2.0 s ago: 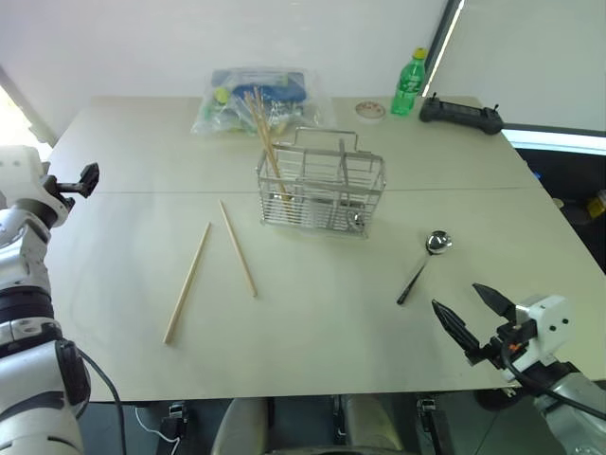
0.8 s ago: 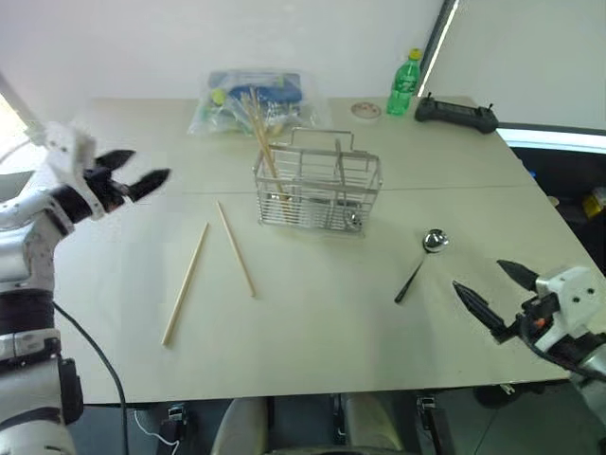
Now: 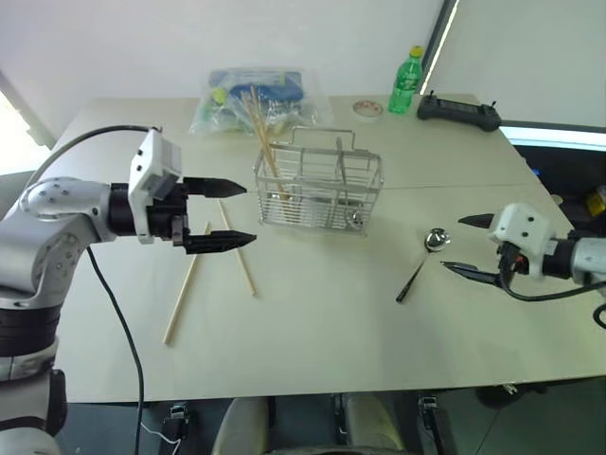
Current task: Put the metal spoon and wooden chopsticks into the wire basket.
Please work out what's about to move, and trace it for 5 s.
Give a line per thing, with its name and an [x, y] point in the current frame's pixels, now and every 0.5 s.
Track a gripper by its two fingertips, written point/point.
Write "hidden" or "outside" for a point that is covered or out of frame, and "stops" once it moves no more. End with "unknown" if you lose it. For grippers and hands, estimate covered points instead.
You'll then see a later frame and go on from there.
metal spoon: [422, 264] [417, 262] [417, 262] [409, 259] [413, 264] [411, 268] [398, 243] [381, 120] [362, 150] [347, 176] [347, 178]
wooden chopstick: [187, 282] [181, 286] [181, 286] [175, 289] [169, 295] [169, 295] [170, 293] [178, 288] stops
wooden chopstick: [237, 249] [231, 250] [231, 250] [226, 253] [219, 256] [219, 256] [221, 255] [228, 251] stops
left gripper: [247, 191]/[257, 237] [259, 187]/[269, 236] [262, 201]/[270, 251] [259, 195]/[271, 245] [259, 186]/[274, 235] [262, 171]/[276, 220] [266, 157]/[279, 206] [262, 147]/[278, 196] [258, 136]/[276, 184] [255, 126]/[274, 174] [189, 119]/[221, 148]
right gripper: [440, 263]/[457, 221] [440, 272]/[437, 227] [432, 265]/[410, 234] [425, 265]/[400, 247] [416, 261]/[412, 258] [413, 267]/[408, 264] [400, 247]/[396, 242] [377, 139]/[377, 131] [354, 144]/[369, 133] [331, 149]/[368, 132] [383, 199]/[407, 153]

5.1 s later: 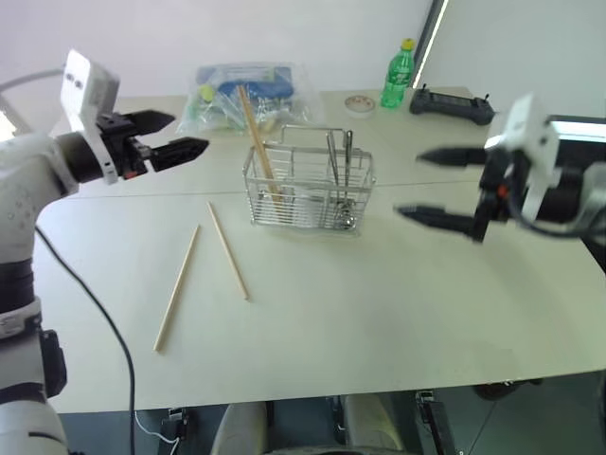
metal spoon: [347, 178] [347, 178] [352, 179] [357, 180] stops
wooden chopstick: [178, 288] [178, 288] [184, 284] [173, 276] [188, 227] [228, 154] [267, 80] [280, 86] [280, 115] [281, 145] [276, 145]
left gripper: [176, 118]/[210, 142] [189, 203]/[197, 209] [200, 224]/[205, 231] [204, 226]/[208, 233] [214, 178]/[218, 183] [236, 97]/[240, 100] [257, 16]/[263, 17] [254, 25]/[260, 27] [230, 68]/[237, 72] [206, 110]/[213, 118] [224, 192]/[245, 198]
right gripper: [394, 209]/[415, 157] [379, 266]/[399, 221] [361, 265]/[387, 222] [357, 268]/[385, 227] [356, 264]/[385, 226] [355, 260]/[385, 225] [353, 256]/[385, 223] [355, 257]/[387, 226] [358, 258]/[390, 227] [361, 260]/[393, 228] [348, 257]/[380, 226]

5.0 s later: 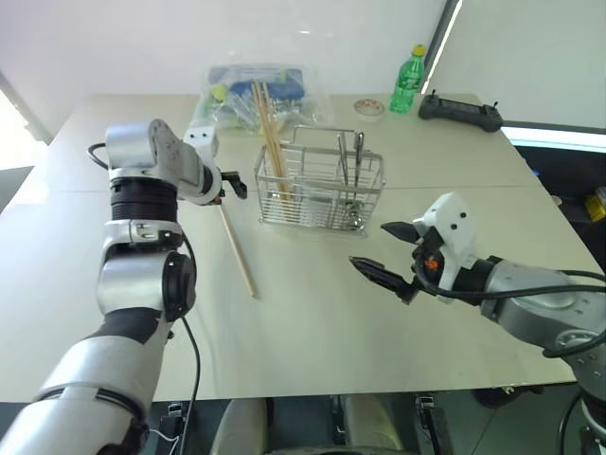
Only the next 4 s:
wooden chopstick: [276, 145] [281, 146] [281, 146] [283, 146] [290, 145] [282, 146] stops
wooden chopstick: [238, 248] [241, 247] [240, 247] [223, 212] [195, 67] [293, 62] [302, 116] [296, 149] [290, 145]
left gripper: [224, 192]/[245, 198] [221, 209]/[250, 212] [220, 213]/[240, 213] [207, 176]/[212, 177] [170, 21]/[177, 24] [288, 9]/[295, 10] [303, 48]/[316, 53] [282, 54]/[315, 64] [257, 46]/[297, 53]
right gripper: [348, 257]/[380, 226] [348, 255]/[382, 225] [351, 259]/[386, 229] [353, 260]/[387, 231] [355, 264]/[388, 235] [359, 262]/[392, 235] [367, 253]/[403, 227] [373, 238]/[411, 210] [372, 232]/[411, 206]

